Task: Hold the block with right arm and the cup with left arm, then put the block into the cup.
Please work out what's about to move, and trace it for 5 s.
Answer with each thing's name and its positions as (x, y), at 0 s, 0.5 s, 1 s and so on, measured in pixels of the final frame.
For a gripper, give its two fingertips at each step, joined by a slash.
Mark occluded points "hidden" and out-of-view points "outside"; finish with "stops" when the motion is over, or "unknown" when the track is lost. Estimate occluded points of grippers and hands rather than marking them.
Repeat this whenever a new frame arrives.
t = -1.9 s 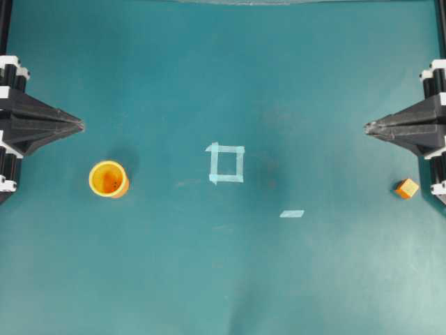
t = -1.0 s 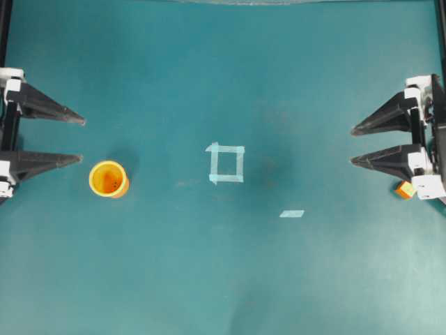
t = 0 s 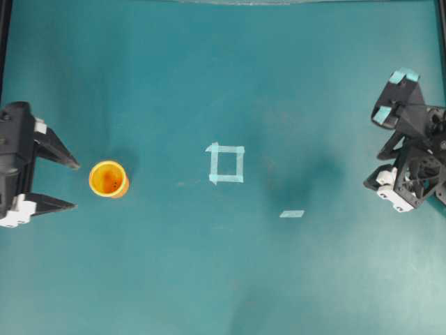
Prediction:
orange plastic cup: (109, 179) (109, 179) (111, 177) (114, 175) (128, 176) (137, 178) (158, 188) (172, 193) (187, 199) (192, 200) (193, 200)
robot's left gripper: (83, 160)/(76, 209) (92, 175)/(89, 221) (99, 171)/(102, 213) (110, 159)/(117, 199) (132, 163)/(138, 202) (140, 169)/(144, 200) (163, 178)/(164, 211) (189, 186)/(184, 222) (196, 187)/(191, 222) (198, 187)/(193, 223) (200, 187)/(195, 223)
robot's right gripper: (363, 193)/(382, 156) (364, 199)/(381, 161) (363, 203)/(379, 164) (364, 202)/(379, 163) (363, 201)/(378, 162) (363, 201)/(378, 162) (364, 200)/(379, 161) (377, 198)/(397, 161) (389, 202)/(411, 168) (392, 202)/(417, 172) (396, 200)/(417, 173)

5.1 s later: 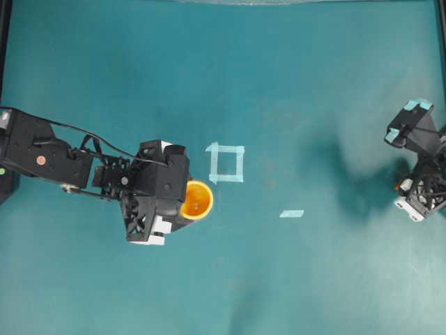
orange plastic cup: (194, 200) (194, 200) (197, 200) (200, 200) (205, 197) (210, 191) (215, 185) stops
small orange block: (406, 186) (346, 177) (292, 178) (238, 179) (215, 177) (215, 172) (215, 167) (215, 174) (215, 182) stops
robot's left gripper: (200, 187)/(195, 223) (201, 187)/(195, 223) (202, 187)/(197, 223) (208, 188)/(203, 224) (209, 188)/(204, 224) (215, 179)/(211, 216) (223, 172)/(219, 208) stops
robot's right gripper: (395, 199)/(413, 176) (340, 195)/(348, 167) (269, 202)/(272, 167) (216, 203)/(219, 167) (211, 205)/(213, 169) (210, 207)/(212, 170) (208, 190)/(211, 154) (207, 197)/(211, 149) (207, 196)/(212, 150) (215, 195)/(221, 148) (213, 195)/(220, 149)

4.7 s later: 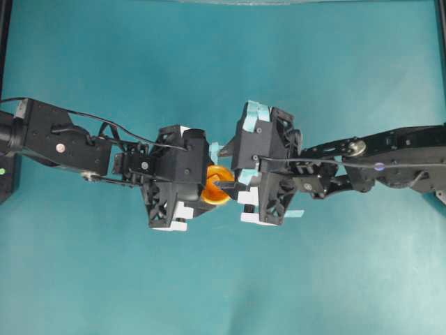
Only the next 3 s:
robot's right gripper: (215, 195)/(221, 149) (213, 195)/(219, 149) (211, 194)/(218, 147) (210, 192)/(217, 145) (213, 187)/(221, 141) (214, 184)/(223, 138) (212, 183)/(221, 137)

